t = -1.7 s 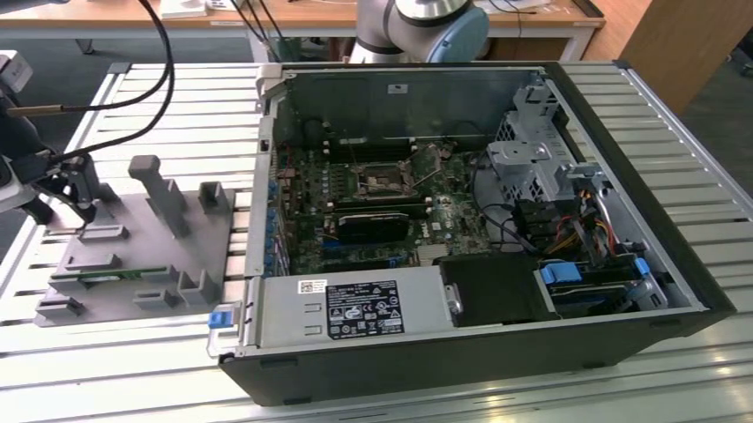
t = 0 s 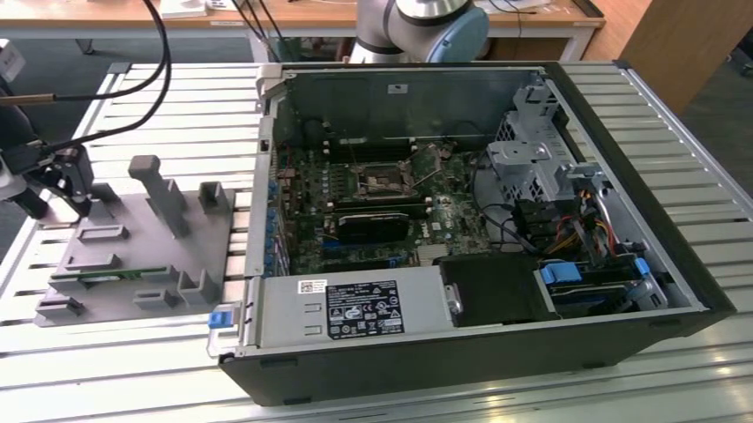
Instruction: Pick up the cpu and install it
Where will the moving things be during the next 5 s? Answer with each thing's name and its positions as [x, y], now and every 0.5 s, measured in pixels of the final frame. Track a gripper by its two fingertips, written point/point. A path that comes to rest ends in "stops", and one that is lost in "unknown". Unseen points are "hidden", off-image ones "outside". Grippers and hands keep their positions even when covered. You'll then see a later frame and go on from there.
silver square cpu chip: [61, 214] [60, 212] [59, 210] [57, 208] [56, 206] [53, 204] [50, 200] [47, 197] [44, 194] [41, 191] [38, 188]
gripper: [86, 225]/[47, 227] [85, 223]/[46, 226] [84, 222]/[45, 224] [83, 221]/[44, 223] [82, 220]/[43, 222] [81, 217]/[41, 220] [78, 214]/[38, 216] [75, 210]/[35, 213] [72, 207]/[31, 210] [70, 204]/[28, 206] [67, 201]/[25, 203]

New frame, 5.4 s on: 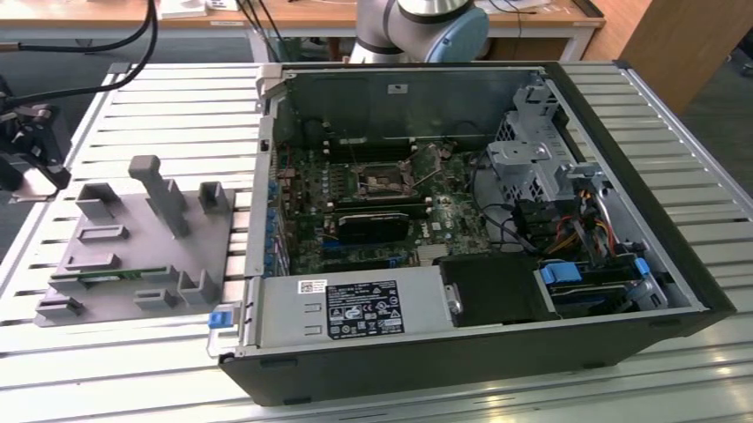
silver square cpu chip: [35, 184] [31, 182] [28, 178] [24, 174] [20, 171] [16, 167] [12, 162] [8, 155] [3, 150] [2, 146] [1, 142]
gripper: [64, 198]/[22, 200] [62, 195]/[19, 197] [59, 192]/[17, 194] [56, 188]/[13, 190] [53, 185]/[10, 186] [50, 180]/[6, 182] [46, 176]/[1, 177] [41, 171]/outside [38, 166]/outside [33, 161]/outside [29, 156]/outside

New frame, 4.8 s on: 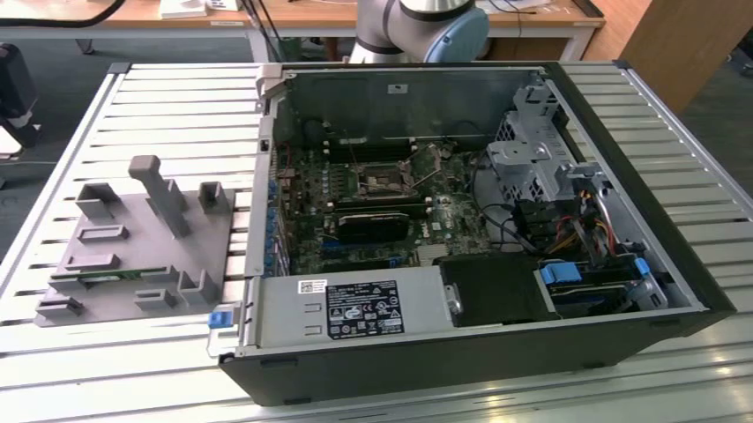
silver square cpu chip: [1, 143] [1, 140] [1, 137] hidden hidden hidden hidden hidden hidden hidden [1, 90]
gripper: [31, 158]/outside [27, 154]/outside [22, 148]/outside [16, 141]/outside [8, 132]/outside outside outside outside outside [9, 106]/outside [21, 106]/outside

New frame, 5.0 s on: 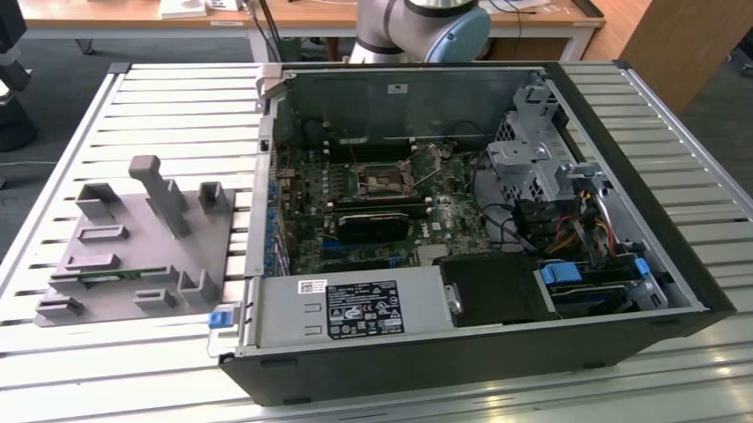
silver square cpu chip: [1, 90] [1, 88] [6, 87] [14, 87] [24, 86] [34, 86] [44, 86] [54, 86] [62, 86] [70, 86] [79, 86]
gripper: [21, 106]/outside [31, 105]/outside [41, 105]/outside [52, 105]/outside [62, 104]/[10, 105] [71, 104]/[20, 105] [81, 104]/[30, 104] [89, 103]/[38, 104] [98, 103]/[47, 104] [106, 103]/[55, 103] [114, 103]/[63, 103]

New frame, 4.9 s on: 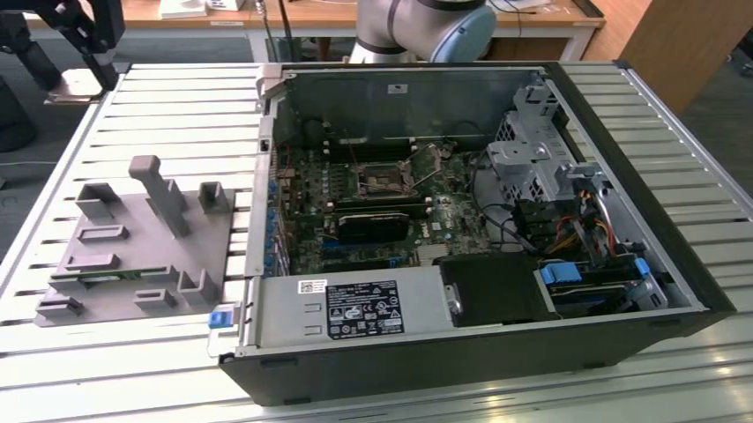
silver square cpu chip: [77, 86] [87, 86] [96, 85] [106, 85] [119, 83] [132, 82] [143, 81] [154, 80] [166, 78] [176, 76] [185, 74]
gripper: [112, 103]/[62, 103] [120, 102]/[70, 103] [129, 102]/[79, 103] [138, 102]/[89, 102] [150, 101]/[100, 102] [162, 100]/[113, 101] [174, 98]/[126, 98] [184, 96]/[137, 96] [194, 93]/[147, 94] [204, 91]/[157, 91] [213, 89]/[167, 89]

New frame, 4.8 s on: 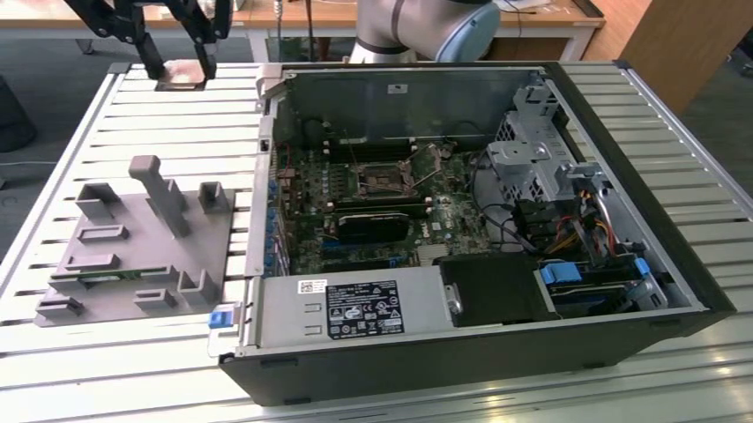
silver square cpu chip: [181, 75] [191, 73] [202, 71] [212, 69] [222, 67] [234, 64] [245, 62] [258, 59] [271, 57] [282, 55] [294, 54]
gripper: [209, 90]/[163, 90] [219, 87]/[173, 88] [228, 85]/[183, 85] [238, 83]/[193, 83] [248, 80]/[204, 80] [259, 77]/[215, 78] [271, 74]/[228, 74] [283, 71]/[241, 71] [294, 68]/[252, 68] [305, 66]/[264, 67] [316, 65]/[275, 65]

